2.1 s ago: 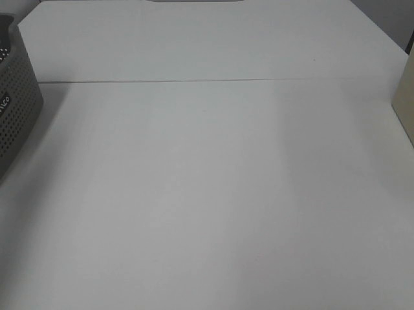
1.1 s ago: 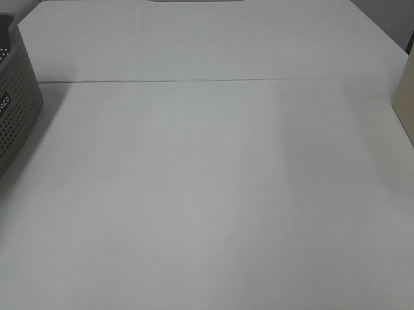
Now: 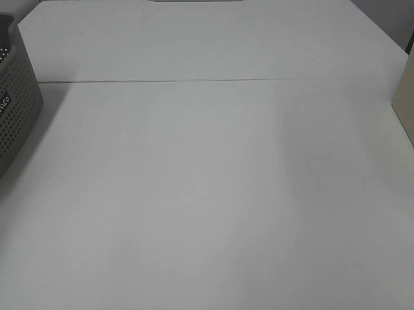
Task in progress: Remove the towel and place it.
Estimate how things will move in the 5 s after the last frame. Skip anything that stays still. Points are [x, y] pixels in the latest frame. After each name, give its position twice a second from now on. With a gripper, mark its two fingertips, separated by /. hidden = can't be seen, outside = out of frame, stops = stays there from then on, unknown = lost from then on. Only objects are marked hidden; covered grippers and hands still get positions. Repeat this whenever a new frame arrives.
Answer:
dark navy towel: hidden hidden hidden hidden [54, 61] [77, 63] [98, 58] [104, 59] [121, 63] [131, 71] [133, 75]
right gripper: outside outside outside outside outside [283, 66]/[305, 40] [190, 84]/[211, 58] [187, 125]/[202, 87] [184, 137]/[197, 99] [183, 123]/[194, 104] [186, 114]/[192, 106]

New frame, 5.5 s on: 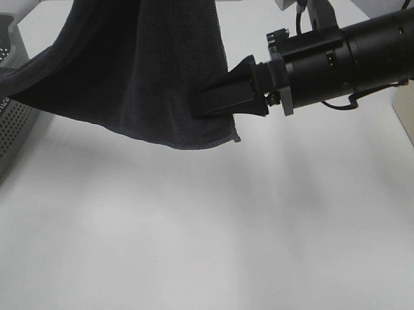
dark navy towel: [135, 74] [142, 57] [144, 40] [171, 47] [270, 50] [236, 58] [214, 56] [196, 52] [198, 53] [200, 52] [199, 49]
right gripper: [193, 107]/[195, 101] [215, 72]/[213, 66] outside outside outside outside outside outside outside outside outside

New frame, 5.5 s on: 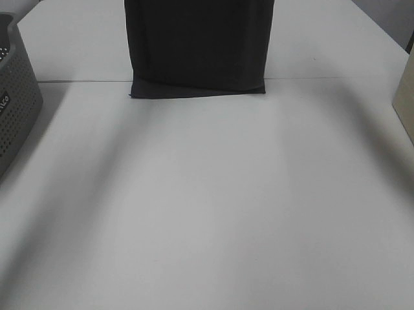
dark navy towel: [199, 46] [193, 46] [194, 48] [189, 56] [202, 74] [213, 146] [210, 205] [215, 216] [213, 217] stops
left gripper: outside outside outside outside [16, 61]/[23, 50] [38, 172]/[47, 161] [55, 305]/[66, 296] outside outside outside outside
right gripper: outside outside outside outside [356, 39]/[348, 28] [371, 126]/[362, 115] [346, 279]/[343, 274] outside outside outside outside

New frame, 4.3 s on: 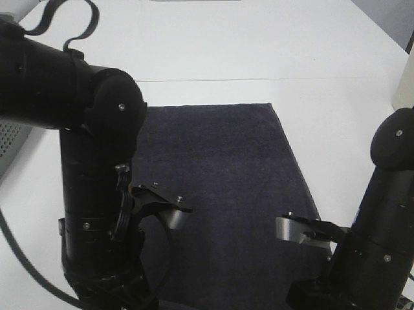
left gripper: outside outside outside outside [94, 142]/[140, 147] [59, 113]/[100, 105] [82, 117]/[119, 109] [109, 121]/[139, 110] [116, 122]/[145, 109] [132, 122]/[160, 112] [146, 120]/[168, 114]
right gripper: outside outside outside outside [342, 128]/[303, 116] [310, 111]/[281, 95] [300, 99]/[274, 84] [293, 110]/[269, 96] [292, 116]/[268, 103] [276, 115]/[254, 108] [264, 113]/[246, 109]

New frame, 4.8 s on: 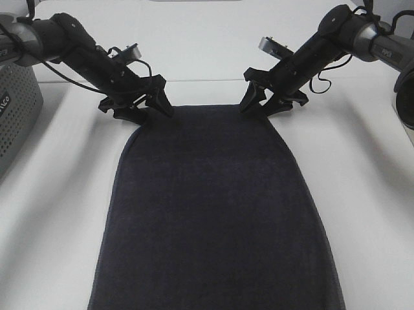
dark navy towel: [212, 219] [210, 217] [207, 212] [202, 201] [199, 200] [197, 201] [197, 205] stops
left gripper: [144, 122]/[171, 115] [148, 118]/[163, 113] [152, 105]/[156, 103] [152, 76]/[158, 72] [154, 74]/[161, 69] [157, 75]/[164, 69] [154, 79]/[163, 71] [144, 68]/[156, 62] [89, 35]/[123, 41] outside outside
right gripper: [263, 114]/[242, 110] [264, 111]/[252, 108] [265, 101]/[261, 99] [266, 78]/[262, 75] [263, 78]/[260, 73] [261, 80]/[256, 75] [268, 78]/[247, 73] [277, 65]/[249, 59] [307, 26]/[272, 21] outside outside

